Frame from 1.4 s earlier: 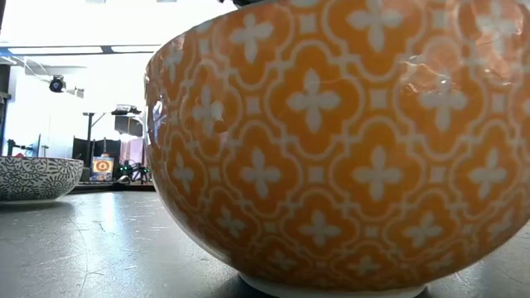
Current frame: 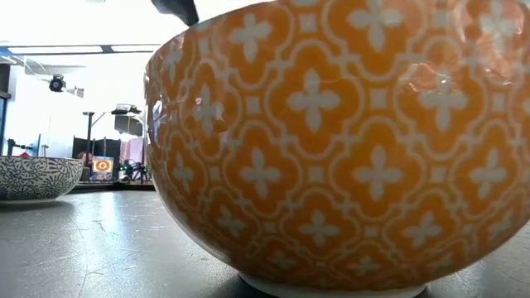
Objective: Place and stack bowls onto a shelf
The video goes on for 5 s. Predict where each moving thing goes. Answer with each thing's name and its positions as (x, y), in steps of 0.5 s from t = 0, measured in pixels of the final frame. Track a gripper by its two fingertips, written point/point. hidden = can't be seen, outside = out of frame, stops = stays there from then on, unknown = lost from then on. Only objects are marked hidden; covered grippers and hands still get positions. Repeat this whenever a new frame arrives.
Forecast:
orange patterned bowl: (346, 139) (346, 139) (346, 139) (346, 139) (346, 139) (340, 138) (311, 130) (292, 112) (312, 51) (327, 2) hidden
black gripper: (197, 30)/(164, 12) (208, 44)/(170, 27) (219, 59)/(176, 42) (229, 79)/(183, 63) (237, 122)/(198, 111) (238, 159)/(211, 156) (226, 149)/(210, 147) (217, 141)/(209, 141) outside outside outside

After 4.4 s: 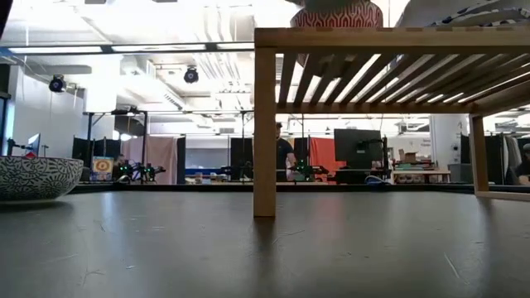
orange patterned bowl: (327, 2) hidden hidden hidden (331, 8) (330, 15) stops
black gripper: outside outside outside outside (302, 23)/(296, 24) (299, 18)/(290, 19) (295, 3)/(282, 3) outside (107, 80)/(100, 72) (54, 138)/(43, 134) (36, 175)/(26, 168)

